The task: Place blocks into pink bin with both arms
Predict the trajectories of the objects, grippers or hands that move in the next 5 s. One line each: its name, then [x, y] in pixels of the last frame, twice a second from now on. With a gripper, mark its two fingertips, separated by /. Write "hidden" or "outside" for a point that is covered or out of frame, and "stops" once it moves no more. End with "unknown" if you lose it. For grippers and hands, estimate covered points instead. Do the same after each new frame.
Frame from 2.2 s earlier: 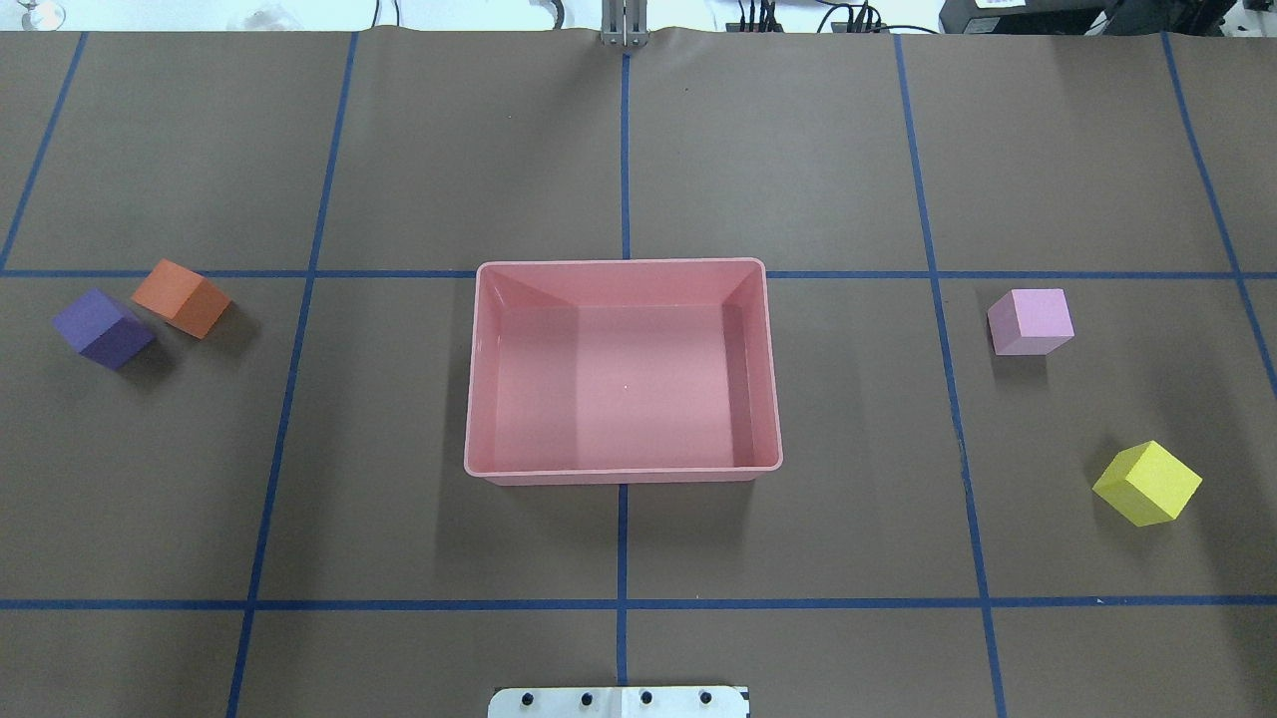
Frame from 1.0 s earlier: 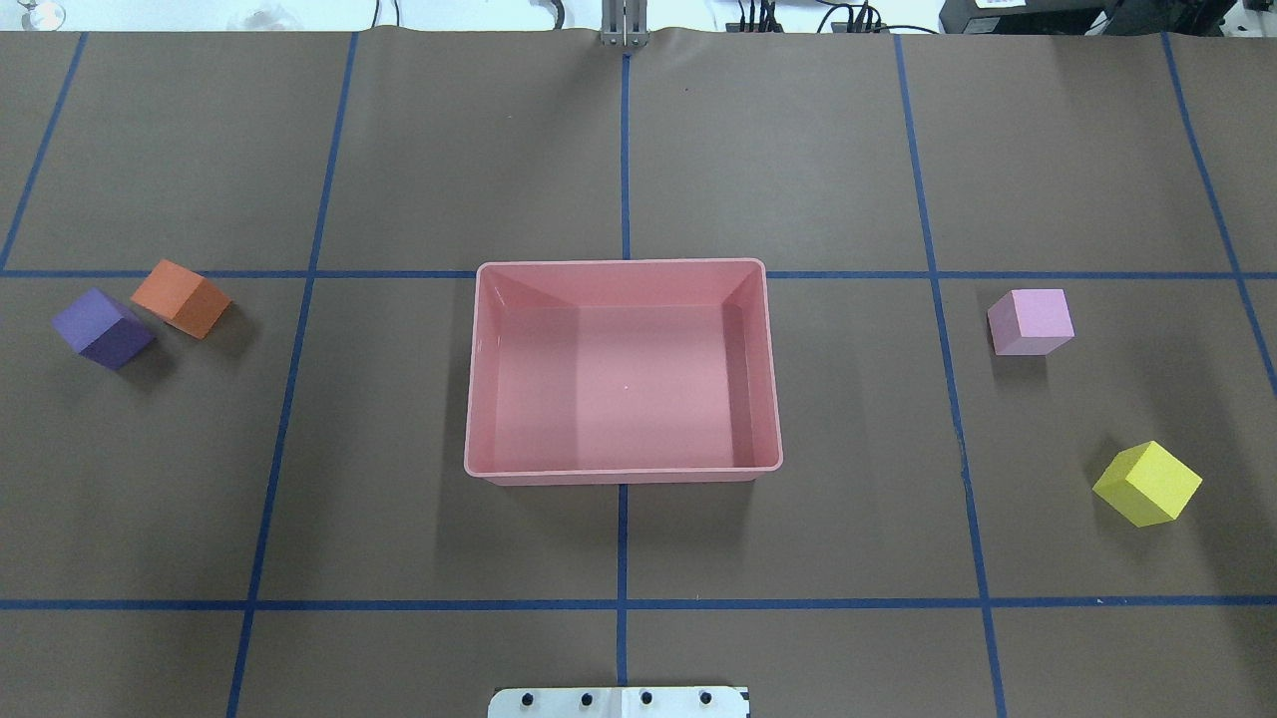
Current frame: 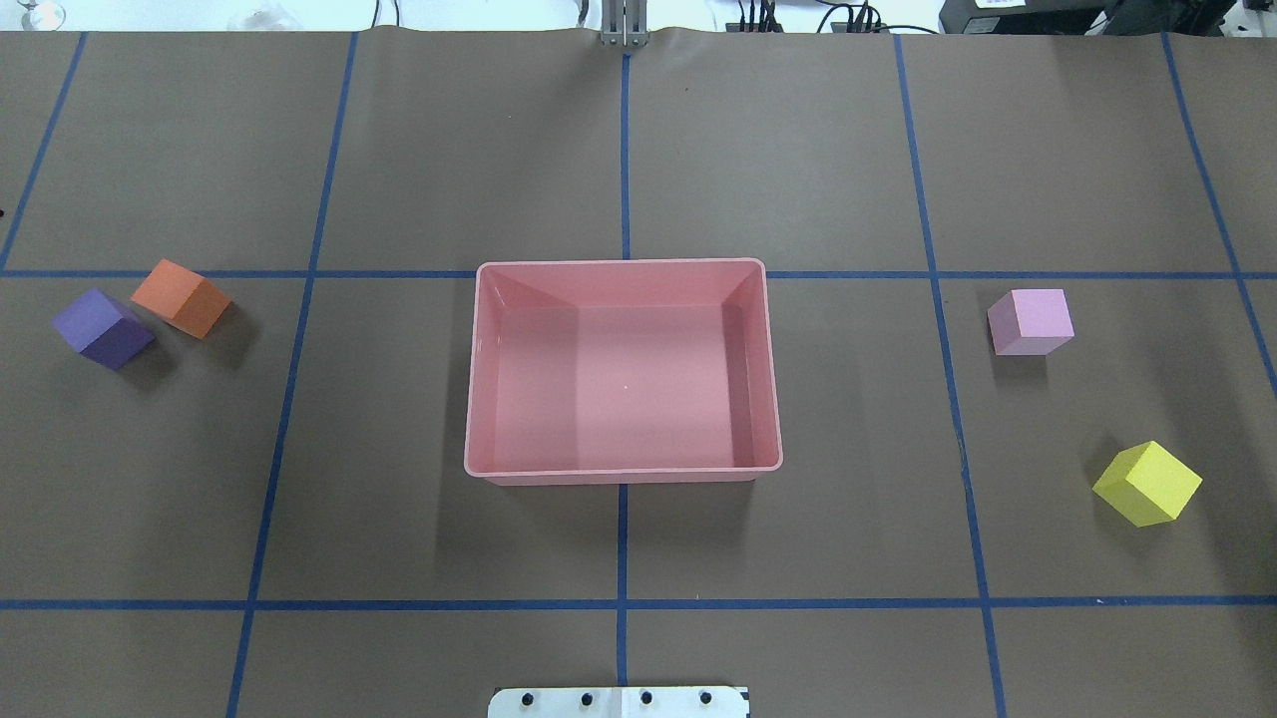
purple block: [104, 329] [104, 329] [104, 329] [104, 329] [105, 330] [112, 331] [84, 322] [149, 315] [349, 318] [532, 350] [627, 402]
robot's left gripper: outside [58, 228]/[90, 280] [70, 252]/[106, 298] [63, 279]/[100, 322] [88, 307]/[125, 347] [107, 323]/[133, 353] [71, 305]/[95, 336] [72, 280]/[101, 308] [314, 283]/[353, 297] [521, 346]/[572, 359] [531, 331]/[614, 354]
robot's right gripper: outside outside outside outside outside outside outside outside outside outside [1237, 284]/outside

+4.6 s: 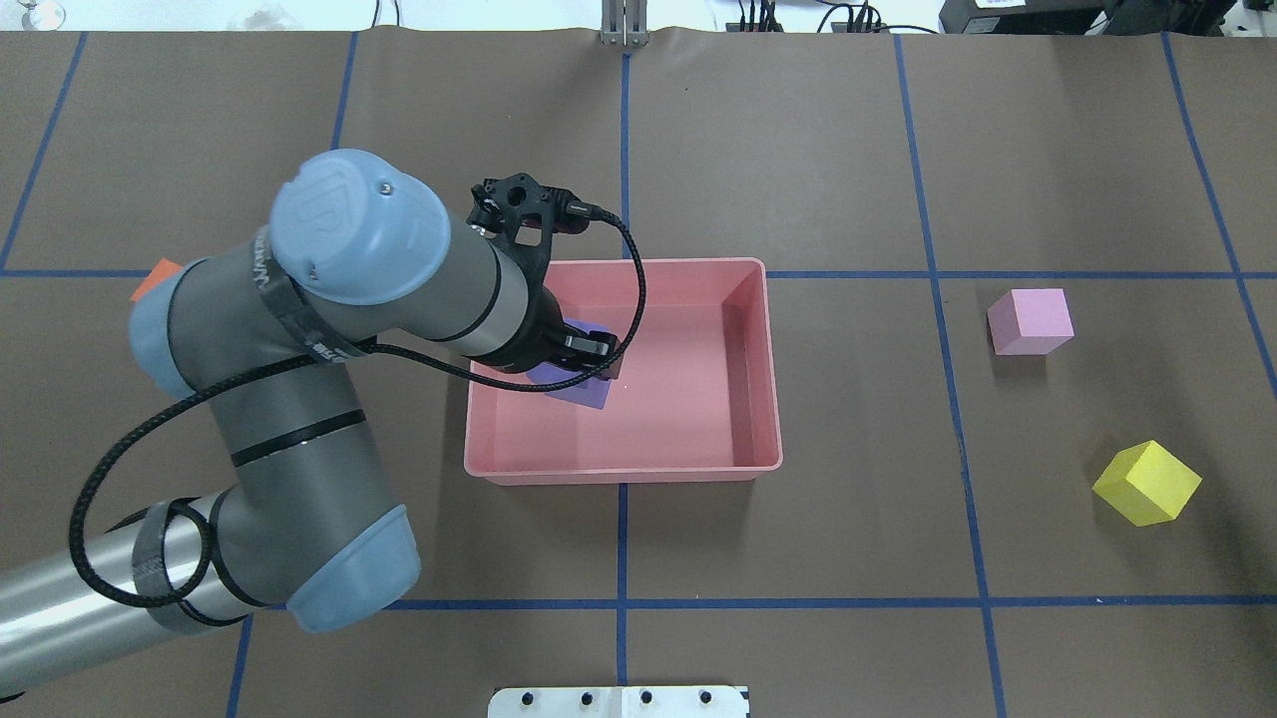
purple block: [573, 363] [644, 414] [650, 425] [649, 431] stops
yellow block: [1147, 483] [1147, 483] [1147, 483] [1147, 483] [1147, 483] [1147, 483] [1144, 481] [1123, 466] [1031, 357] [872, 314] [724, 298]
robot's left gripper: [545, 353]/[598, 365] [500, 313]/[581, 341] [217, 203]/[278, 254] [13, 176]/[71, 232] outside/[50, 239] outside/[49, 239] outside/[49, 239] outside/[48, 238] outside/[48, 236] outside/[57, 238] [22, 182]/[85, 224]
robot's right gripper: outside [1222, 291]/outside [1193, 369]/[1258, 336] [1176, 445]/[1234, 402] [1156, 483]/[1210, 437] [1144, 500]/[1194, 454] [1130, 501]/[1177, 459] [1110, 482]/[1143, 455] [1008, 365]/[1048, 353] [858, 271]/[908, 271] [699, 281]/[752, 288]

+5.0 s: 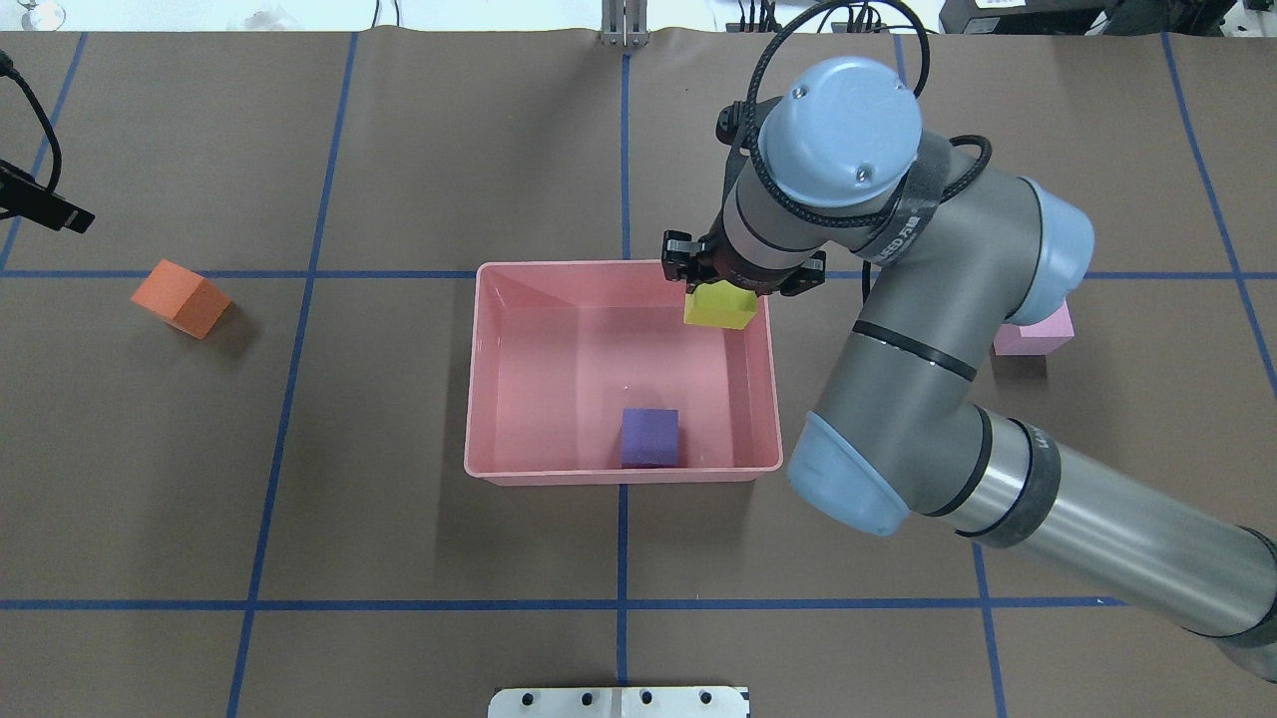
yellow block: [720, 299] [676, 332] stops
orange block: [182, 297] [182, 297] [182, 297] [182, 297] [182, 297] [184, 299] [196, 286] [314, 254] [471, 292] [539, 363] [539, 379]
robot's left gripper: [24, 182]/[87, 224] [49, 187]/[109, 226] [89, 222]/[144, 264] [131, 252]/[184, 287] [165, 267]/[217, 299] [169, 282]/[221, 314] [189, 276]/[225, 299] [268, 219]/[317, 236] [481, 273]/[538, 280] [449, 281]/[534, 297] [216, 219]/[288, 264]
robot's right gripper: [696, 282]/[750, 289] [673, 278]/[760, 287] [762, 218]/[850, 217] [863, 200]/[950, 189] [883, 204]/[970, 192] [887, 207]/[974, 195] [903, 205]/[989, 190] [1017, 194]/[1099, 168] [1089, 225]/[1166, 194] [1111, 256]/[1186, 234] [1093, 303]/[1166, 291]

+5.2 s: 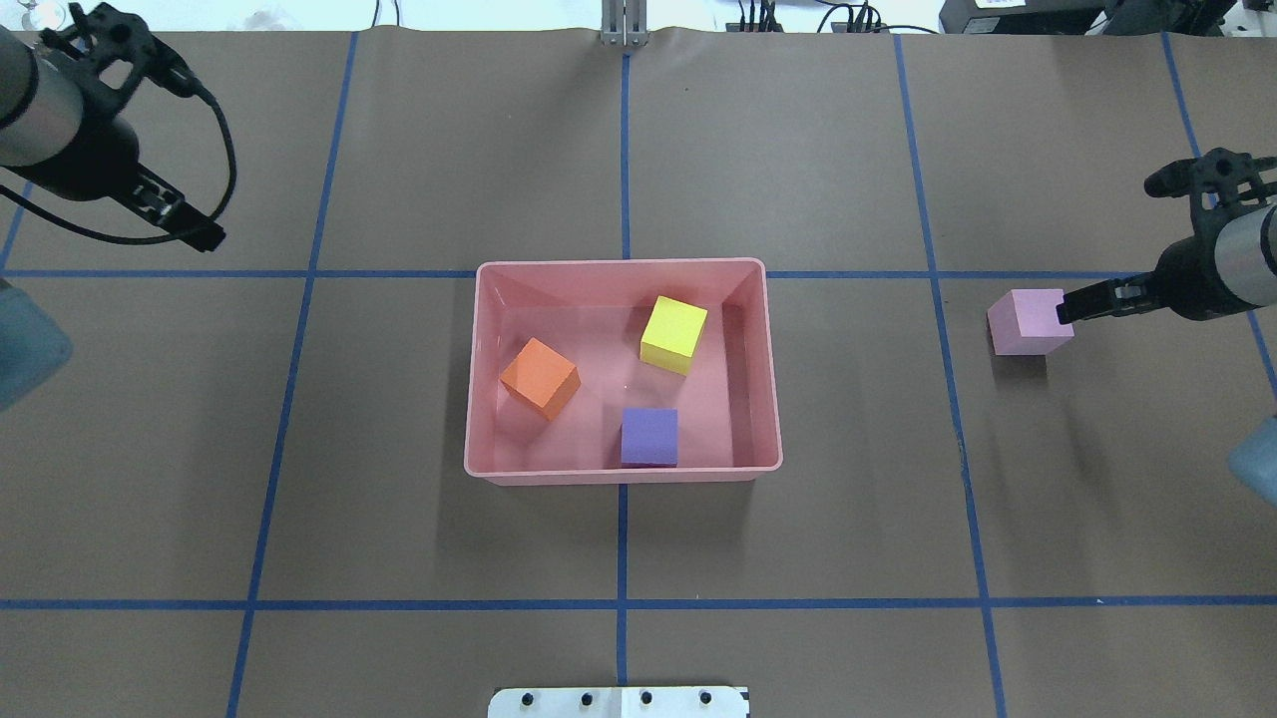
pink block: [1030, 321] [1030, 321] [1030, 321] [1036, 324] [1019, 321] [931, 252] [831, 202] [714, 231] [670, 284] [631, 338] [611, 365]
robot's left gripper: [149, 191]/[218, 242] [89, 165]/[157, 219] [88, 165]/[157, 219] [91, 166]/[159, 220] [92, 167]/[160, 220] [86, 167]/[157, 218] outside/[80, 214] outside outside outside outside
robot's right gripper: [1064, 313]/[1137, 303] [1021, 310]/[1091, 301] [1017, 314]/[1085, 305] [999, 316]/[1066, 307] [995, 312]/[1042, 305] [910, 236]/[959, 236] [809, 176]/[863, 186] [691, 202]/[747, 216] [607, 234]/[687, 255] [631, 223]/[721, 240] [832, 184]/[922, 179]

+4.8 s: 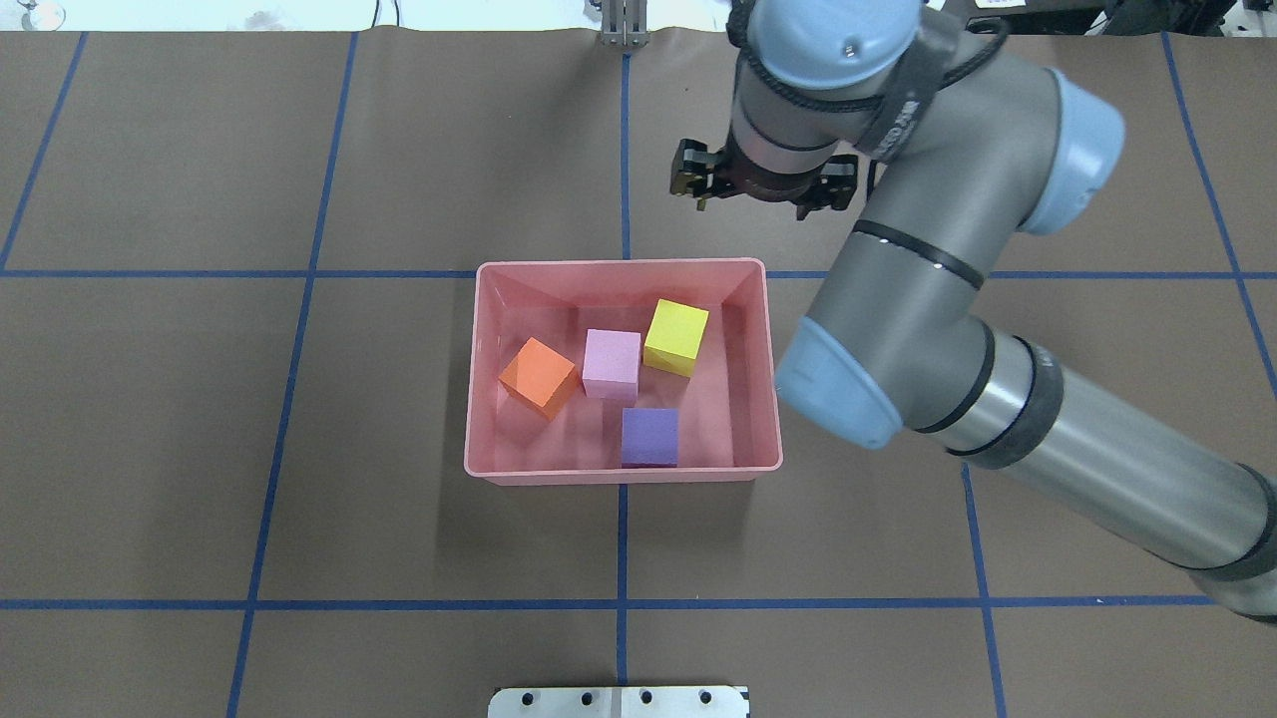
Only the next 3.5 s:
robot's right gripper: [713, 200]/[803, 208] [965, 174]/[1054, 156] [1199, 209]/outside outside outside outside outside outside

